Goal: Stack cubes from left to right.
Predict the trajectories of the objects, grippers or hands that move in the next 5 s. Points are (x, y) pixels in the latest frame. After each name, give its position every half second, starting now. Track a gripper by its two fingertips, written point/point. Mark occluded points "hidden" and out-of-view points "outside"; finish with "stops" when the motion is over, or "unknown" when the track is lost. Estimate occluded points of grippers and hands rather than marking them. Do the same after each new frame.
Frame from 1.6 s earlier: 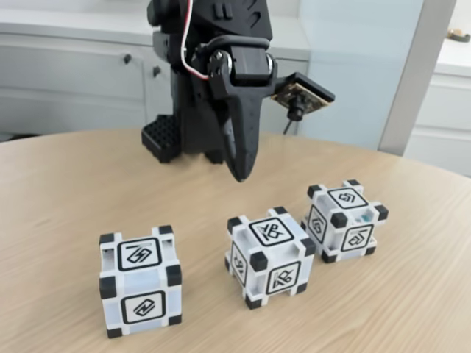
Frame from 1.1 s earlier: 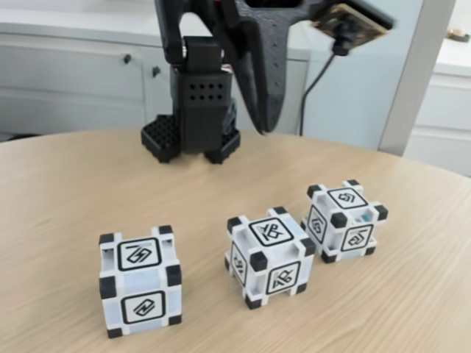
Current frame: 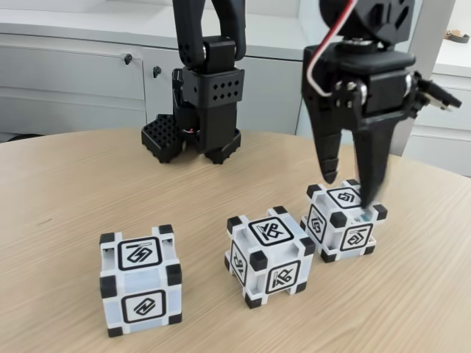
white cube with teal marks: (344, 221) (344, 221) (342, 215) (331, 185) (321, 155) (246, 151) (180, 166) (150, 179) (144, 190) (112, 198) (111, 202)
black robot gripper: (330, 182)/(366, 207) (318, 197)/(372, 245) (306, 204)/(375, 268) (297, 185)/(363, 233) (287, 166)/(350, 198) (225, 168)/(246, 201) (166, 185)/(160, 224) (139, 197)/(122, 242) (134, 207)/(116, 257) (105, 214)/(69, 267) (104, 218)/(69, 273)

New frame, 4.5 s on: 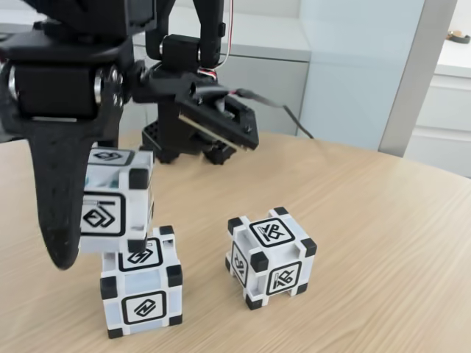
white cube with teal marks: (108, 199) (112, 203) (119, 214) (127, 225) (134, 235) stops
white cube with black corners: (270, 255) (270, 255) (270, 255) (270, 255) (270, 255) (270, 255) (270, 255) (265, 249) (269, 202) (250, 154) (172, 136)
black robot gripper: (102, 214)/(64, 268) (105, 218)/(71, 273) (116, 220)/(93, 279) (128, 222)/(115, 285) (142, 223)/(142, 290) (192, 210)/(222, 272) (243, 198)/(303, 255) (253, 209)/(305, 265) (258, 195)/(303, 226) (240, 151)/(287, 170) (180, 139)/(200, 156)

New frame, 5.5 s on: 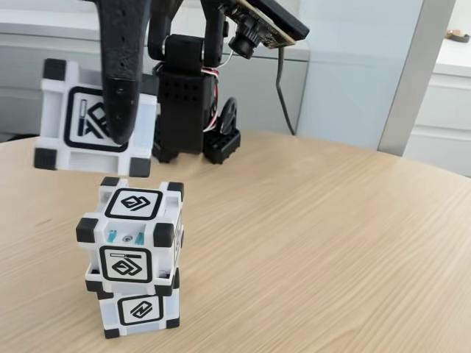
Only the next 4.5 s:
white cube with black corners: (100, 119) (99, 134) (97, 149) (106, 156) (121, 159) (136, 162) (143, 165) (147, 171) (147, 176) (147, 176)
black robot gripper: (124, 129)/(120, 143) (123, 141)/(117, 160) (122, 153)/(114, 176) (128, 160)/(123, 184) (138, 162)/(141, 187) (148, 165)/(158, 190) (153, 167)/(168, 193) (154, 159)/(176, 186) (166, 111)/(198, 123) (251, 101)/(265, 106)

